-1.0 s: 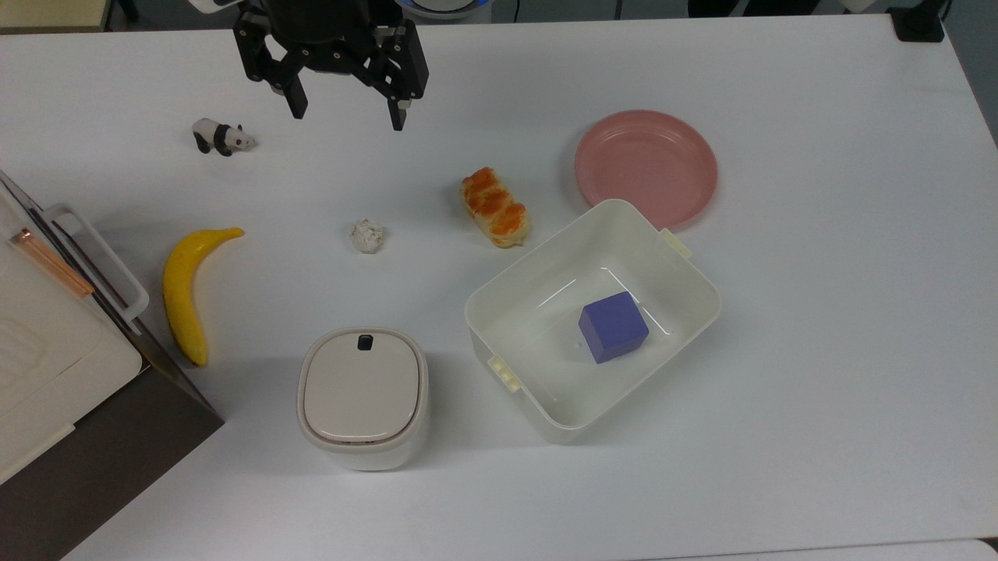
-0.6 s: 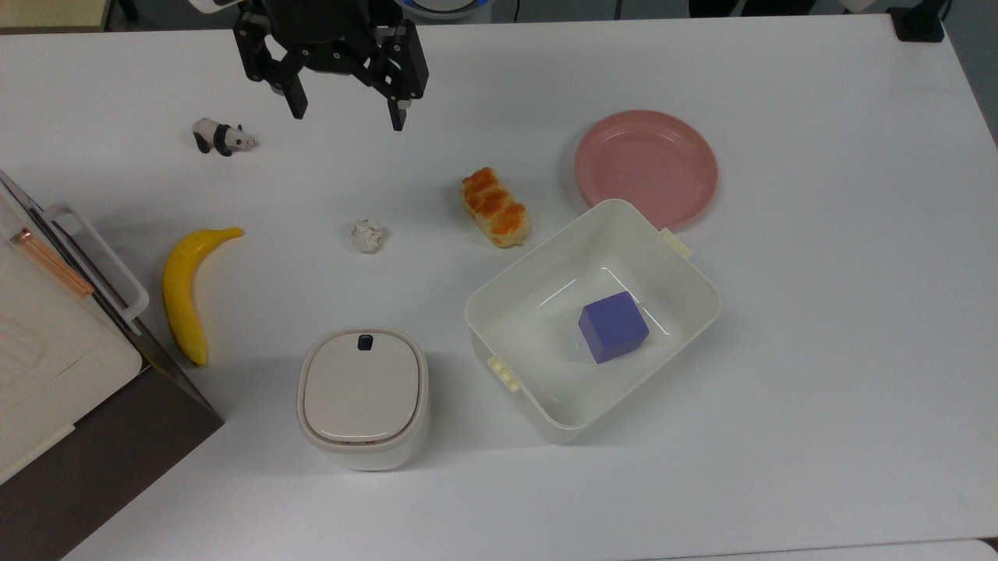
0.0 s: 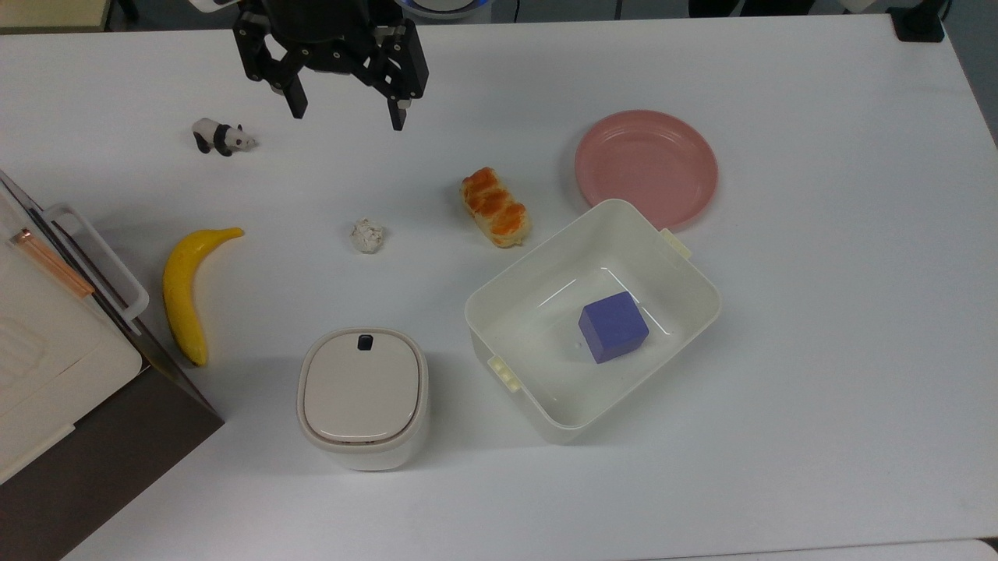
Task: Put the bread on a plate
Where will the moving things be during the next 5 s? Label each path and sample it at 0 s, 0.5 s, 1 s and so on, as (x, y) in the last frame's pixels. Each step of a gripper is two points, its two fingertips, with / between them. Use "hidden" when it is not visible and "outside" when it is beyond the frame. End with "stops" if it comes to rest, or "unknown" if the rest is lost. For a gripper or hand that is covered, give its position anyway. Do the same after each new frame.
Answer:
golden bread roll: (496, 207) (496, 207) (496, 207) (496, 207) (496, 207) (496, 207) (496, 207) (496, 207) (500, 209) (559, 153) (606, 143)
gripper: (303, 109)/(394, 120) (305, 119)/(395, 130) (326, 133)/(416, 140) (340, 141)/(428, 145) (395, 149)/(473, 138) (447, 179)/(509, 159) (464, 206)/(521, 184) (472, 219)/(522, 197) (497, 213)/(504, 210) (555, 157)/(561, 154) (607, 146)/(611, 143)

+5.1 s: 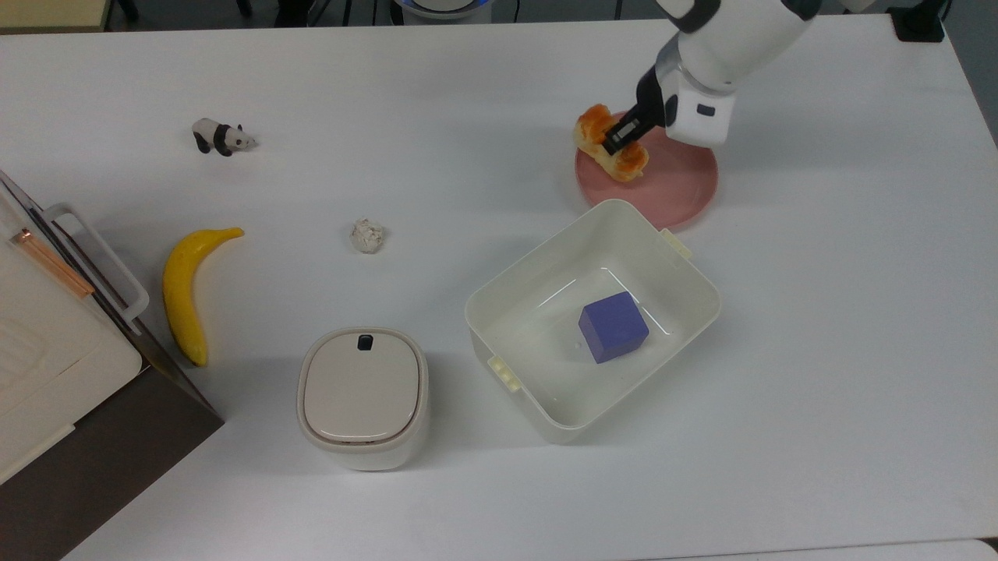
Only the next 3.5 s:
golden bread roll: (611, 143) (644, 174) (658, 176) stops
gripper: (611, 149)/(616, 146) (638, 182)/(652, 174) (619, 180)/(669, 157) (569, 88)/(631, 62) (487, 102)/(564, 81) (365, 136)/(452, 133) (359, 128)/(450, 134) (343, 93)/(435, 103)

